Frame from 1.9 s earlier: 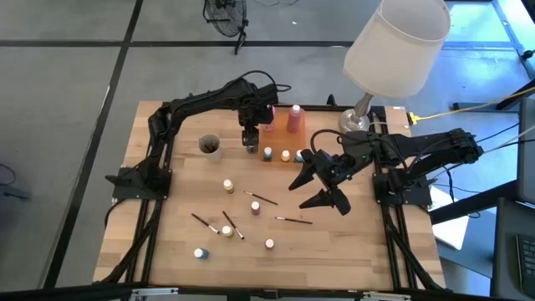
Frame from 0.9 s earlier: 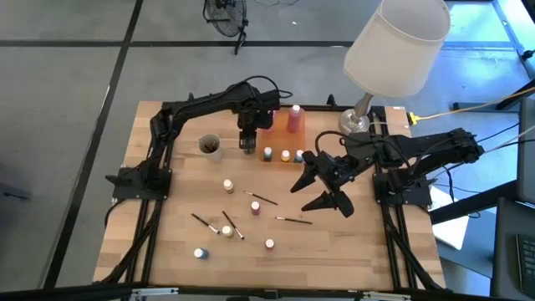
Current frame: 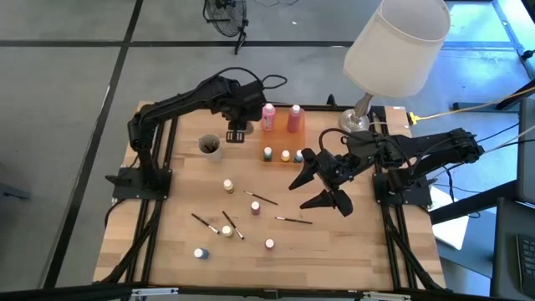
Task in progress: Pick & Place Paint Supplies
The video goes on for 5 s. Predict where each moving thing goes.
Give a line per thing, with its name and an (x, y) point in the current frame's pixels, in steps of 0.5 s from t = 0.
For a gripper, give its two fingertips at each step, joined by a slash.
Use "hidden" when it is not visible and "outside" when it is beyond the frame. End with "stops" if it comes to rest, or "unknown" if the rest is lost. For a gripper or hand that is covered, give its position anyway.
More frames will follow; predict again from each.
dark gray paint bottle: (245, 121) (254, 113) (263, 124) (268, 128) stops
robot's left gripper: (243, 116)/(243, 123) (251, 107)/(250, 114) (260, 117)/(259, 124) (266, 121)/(264, 127) stops

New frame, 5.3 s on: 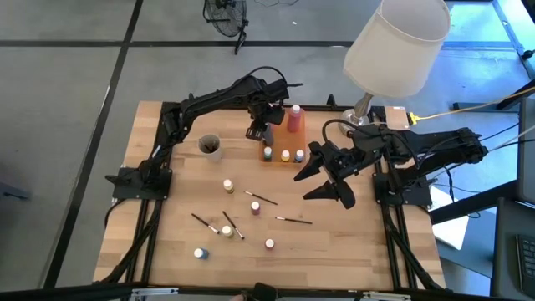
robot's left gripper: (266, 122)/(264, 129) (267, 123)/(264, 129) (266, 120)/(263, 127) (263, 120)/(261, 128) (249, 121)/(247, 129) (246, 120)/(245, 127) (228, 124)/(228, 132) (206, 130)/(206, 139) (191, 130)/(193, 139) (192, 176)/(190, 186) (180, 201)/(179, 212)
robot's right gripper: (303, 198)/(294, 181) (302, 198)/(294, 180) (302, 198)/(294, 180) (302, 198)/(294, 180) (302, 198)/(294, 181) (303, 201)/(294, 183) (304, 207)/(294, 189) (310, 217)/(302, 201) (303, 224)/(300, 207) (288, 224)/(290, 208) (284, 233)/(287, 218)

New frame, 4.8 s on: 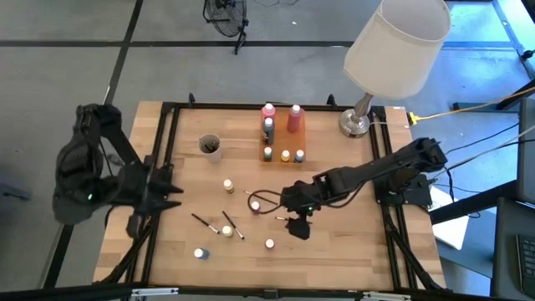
robot's left gripper: (184, 193)/(182, 204) (180, 209)/(179, 219) (183, 222)/(183, 232) (184, 226)/(184, 237) (184, 227)/(184, 237) (184, 228)/(184, 238) (184, 229)/(184, 240) stops
robot's right gripper: (286, 228)/(288, 213) (285, 233)/(287, 217) (290, 234)/(289, 218) (278, 225)/(277, 209) (280, 229)/(279, 214) stops

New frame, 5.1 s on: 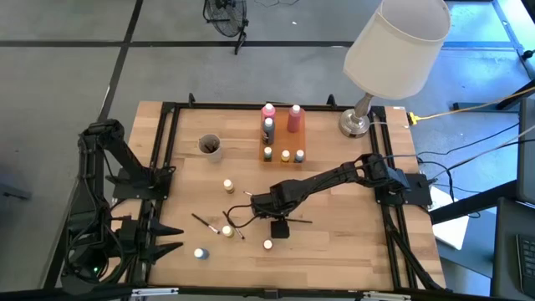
black paintbrush: (294, 220) (294, 220) (294, 220) (294, 220) (294, 220) (295, 220) (297, 221) (299, 220) (299, 217) (286, 218) (257, 222)
robot's left gripper: (184, 233)/(183, 243) (184, 233)/(183, 243) (184, 233)/(183, 243) (184, 233)/(183, 244) (184, 233)/(183, 243) (184, 233)/(183, 243) (184, 233)/(183, 243) (184, 233)/(183, 243) (184, 233)/(183, 243) (186, 235)/(185, 245) (193, 225)/(193, 236)
robot's right gripper: (277, 227)/(277, 214) (277, 225)/(277, 214) (277, 226)/(277, 214) (277, 224)/(276, 213) (276, 221)/(276, 215) (278, 220)/(278, 219) (280, 222)/(280, 222) (279, 224)/(279, 224) (276, 223)/(276, 223) (281, 209)/(281, 209) (235, 213)/(235, 213)

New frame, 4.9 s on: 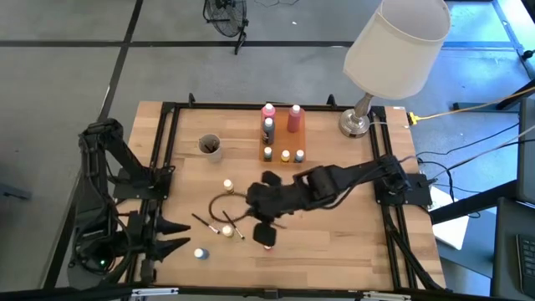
black paintbrush: (268, 222) (224, 218) (220, 204) (221, 204) (221, 207) (221, 209) (215, 204) (201, 188) (187, 172) (185, 162) (188, 150)
robot's left gripper: (191, 228)/(191, 238) (199, 201)/(201, 211) (211, 208)/(211, 218) (226, 200)/(227, 210) (235, 204)/(235, 214) (235, 210)/(235, 211) (232, 216)/(232, 217) (215, 193)/(215, 194) (193, 169)/(193, 169) (191, 159)/(191, 159) (193, 146)/(194, 146)
robot's right gripper: (247, 213)/(247, 213) (212, 211)/(212, 211) (211, 195)/(211, 195) (212, 197)/(212, 197) (213, 197)/(213, 197) (213, 198)/(213, 198) (214, 202)/(213, 199) (231, 223)/(226, 207) (242, 242)/(236, 225) (242, 241)/(236, 227) (240, 229)/(236, 215)

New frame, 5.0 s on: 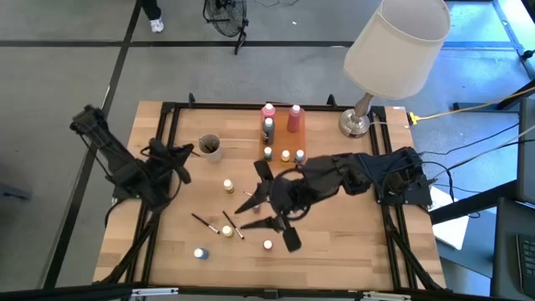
black paintbrush: (188, 150) (198, 147) (208, 146) (210, 145) hidden hidden hidden hidden hidden (209, 145) (209, 145)
robot's left gripper: (193, 146)/(194, 146) (202, 139)/(202, 139) (213, 136)/(213, 136) (211, 134)/(211, 134) (211, 137)/(211, 137) (213, 140)/(213, 140) (213, 140)/(215, 141) (216, 127)/(218, 129) (223, 140)/(225, 146) (225, 159)/(225, 168) (228, 166)/(223, 173)
robot's right gripper: (240, 229)/(236, 215) (256, 235)/(248, 222) (275, 251)/(266, 240) (281, 246)/(275, 239) (281, 243)/(276, 237) (281, 243)/(275, 236) (280, 243)/(275, 236) (277, 238)/(271, 231) (277, 238)/(271, 231) (282, 249)/(276, 242) (281, 265)/(275, 257)

